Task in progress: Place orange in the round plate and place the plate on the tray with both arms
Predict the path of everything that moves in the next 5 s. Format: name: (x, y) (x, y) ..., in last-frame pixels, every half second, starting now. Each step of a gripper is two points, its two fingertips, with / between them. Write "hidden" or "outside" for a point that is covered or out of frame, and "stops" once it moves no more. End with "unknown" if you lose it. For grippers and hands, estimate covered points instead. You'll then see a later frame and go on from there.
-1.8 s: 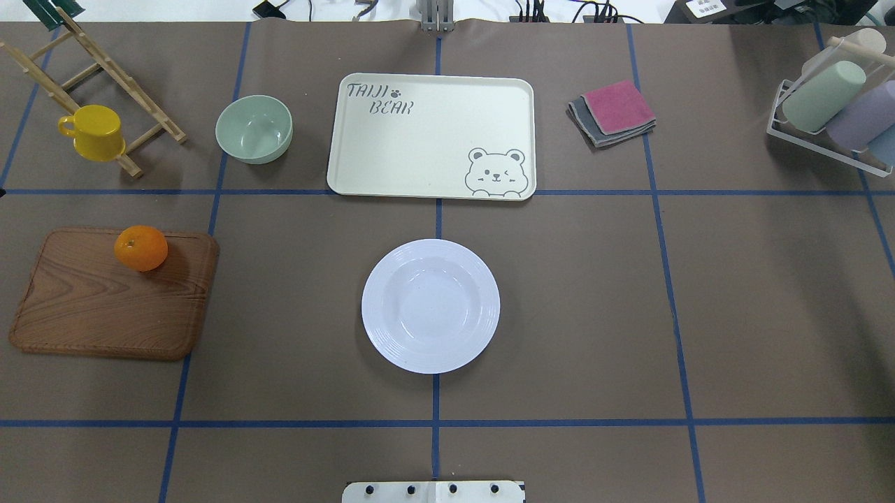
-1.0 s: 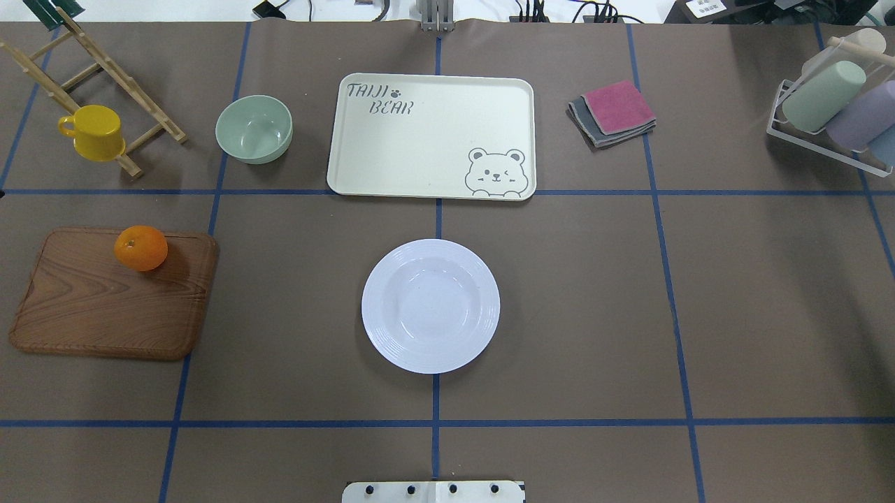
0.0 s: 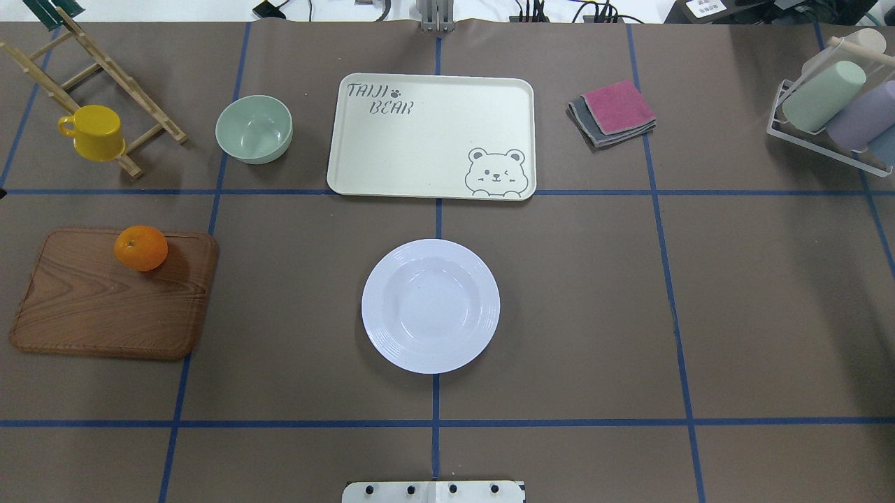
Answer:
robot's left gripper: outside outside outside outside (20, 172)/(62, 206) (60, 190)/(101, 222) (84, 206)/(122, 236) (110, 223)/(145, 252) (120, 223)/(153, 251) (124, 224)/(158, 252) (127, 233)/(161, 260)
robot's right gripper: outside outside outside (830, 196)/(857, 174) (799, 170)/(830, 151) (761, 163)/(797, 144) (746, 165)/(782, 144) (742, 167)/(779, 147) stops

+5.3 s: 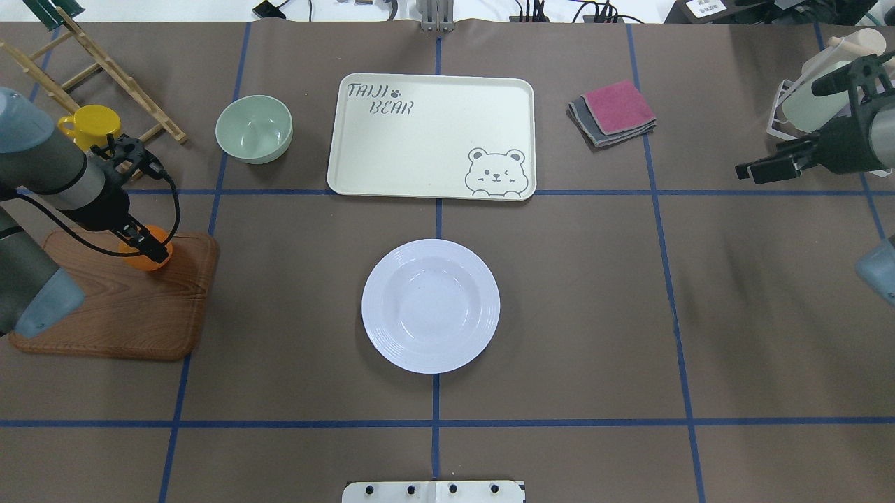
orange: (147, 247) (242, 229) (380, 249) (422, 282) (433, 305) stops
robot's left gripper: (138, 235)/(165, 257) (231, 219)/(264, 233) (362, 243)/(402, 251) (408, 275)/(449, 286) (416, 299)/(456, 310) (413, 300)/(453, 312) (410, 297)/(452, 309) (397, 289)/(449, 304) (322, 251)/(373, 269) (242, 195)/(288, 216) (172, 170)/(214, 193)
robot's right gripper: (737, 173)/(775, 152) (736, 174)/(774, 153) (733, 178)/(770, 157) (728, 181)/(765, 160) (727, 181)/(765, 160) (728, 181)/(765, 160) (728, 182)/(766, 161) (722, 185)/(759, 165) (665, 215)/(704, 202) (543, 264)/(586, 262) (485, 311)/(520, 320)

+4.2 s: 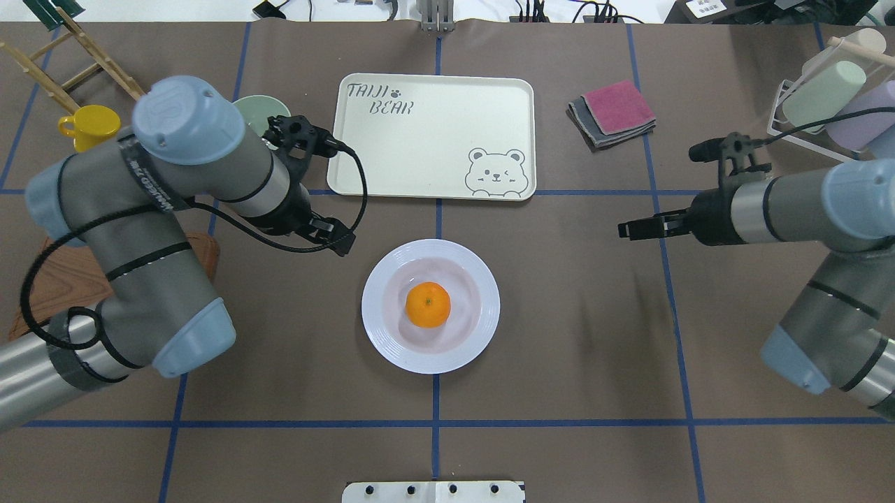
orange: (428, 305) (428, 305) (428, 305) (428, 305) (428, 304) (426, 301) (421, 296) (407, 261) (414, 204) (422, 148) (431, 108)
white round plate: (431, 306) (431, 306) (431, 306) (431, 306) (431, 306) (429, 303) (427, 301) (421, 278) (426, 219) (432, 163) (437, 120)
robot's left gripper: (292, 228)/(341, 248) (206, 177)/(249, 199) (165, 171)/(206, 194) (160, 174)/(201, 197) (160, 173)/(201, 197) (160, 174)/(201, 197) (160, 174)/(201, 197) (160, 173)/(202, 197) (160, 175)/(201, 198) (153, 183)/(194, 207) (142, 190)/(183, 214)
robot's right gripper: (617, 232)/(657, 224) (507, 288)/(548, 291) (484, 316)/(513, 330) (473, 310)/(496, 330) (475, 299)/(494, 324) (473, 298)/(483, 314) (474, 302)/(478, 307) (467, 291)/(467, 292) (471, 241)/(472, 242) (477, 172)/(477, 173) (474, 139)/(474, 141)

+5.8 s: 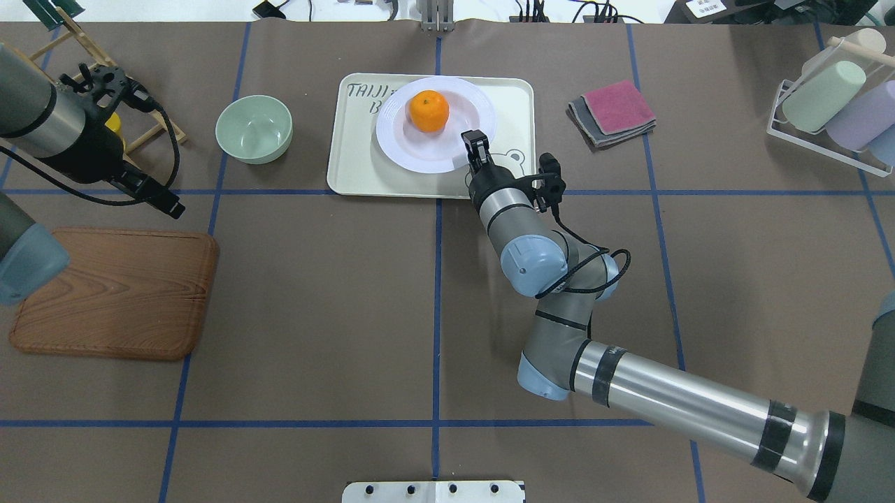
robot's left gripper: (139, 188)/(180, 213) (139, 187)/(180, 212) (123, 171)/(163, 198) (50, 134)/(85, 169) (26, 136)/(60, 172) (19, 147)/(55, 180) outside/(23, 170) outside outside outside outside
robot's right gripper: (468, 137)/(472, 155) (478, 145)/(484, 178) (473, 173)/(501, 199) (536, 171)/(575, 171) (704, 154)/(740, 134) (820, 175)/(853, 145) (883, 170)/outside outside outside outside outside

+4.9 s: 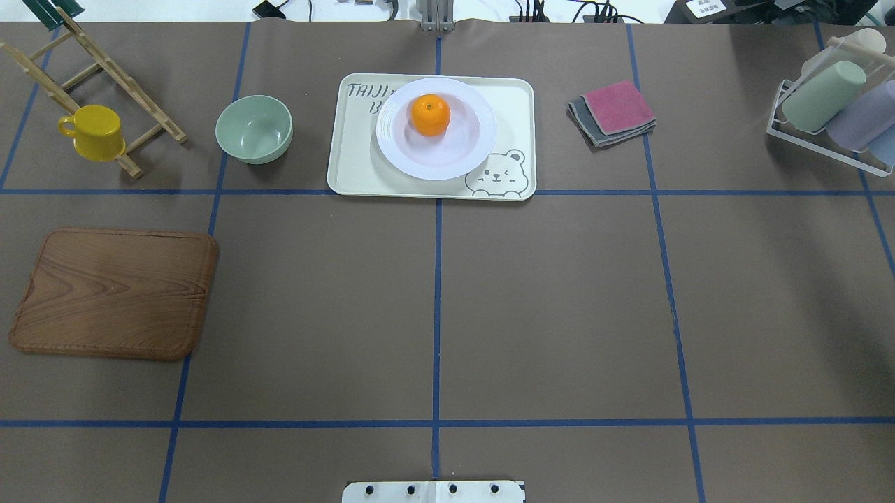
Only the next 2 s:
robot's right gripper: outside outside outside outside (891, 159)/outside

